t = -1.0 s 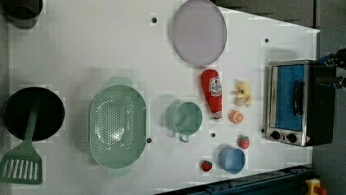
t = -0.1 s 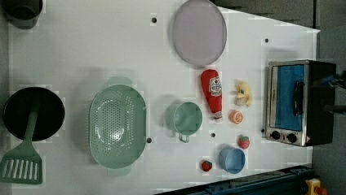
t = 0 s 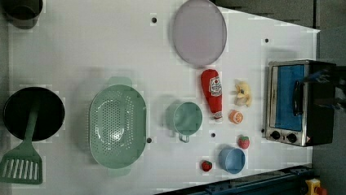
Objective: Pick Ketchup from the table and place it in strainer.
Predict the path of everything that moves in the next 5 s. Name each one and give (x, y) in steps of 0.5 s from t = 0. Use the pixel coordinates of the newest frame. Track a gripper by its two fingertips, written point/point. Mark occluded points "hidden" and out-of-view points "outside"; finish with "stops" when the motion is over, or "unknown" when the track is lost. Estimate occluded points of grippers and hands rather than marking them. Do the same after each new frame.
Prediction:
red plush ketchup bottle: (212, 92) (212, 92) (212, 92) (212, 92) (212, 92) (211, 91) (214, 90) (239, 88) (244, 93) (202, 112) (147, 124)
black robot gripper: (301, 82)/(314, 102) (254, 86)/(271, 96) (232, 84)/(240, 84) (214, 92)/(223, 91) (203, 100)/(215, 99) (204, 99)/(212, 98) (207, 97)/(215, 96) (231, 97)/(241, 98) (235, 104)/(246, 106) (192, 124)/(203, 127) (135, 133)/(143, 135)

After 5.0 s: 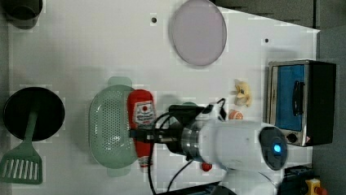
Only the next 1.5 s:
red plush ketchup bottle: (142, 124) (114, 125) stops
black robot gripper: (130, 134)/(138, 136) (109, 131)/(120, 131) (152, 116)/(163, 115) (233, 91)/(248, 105)

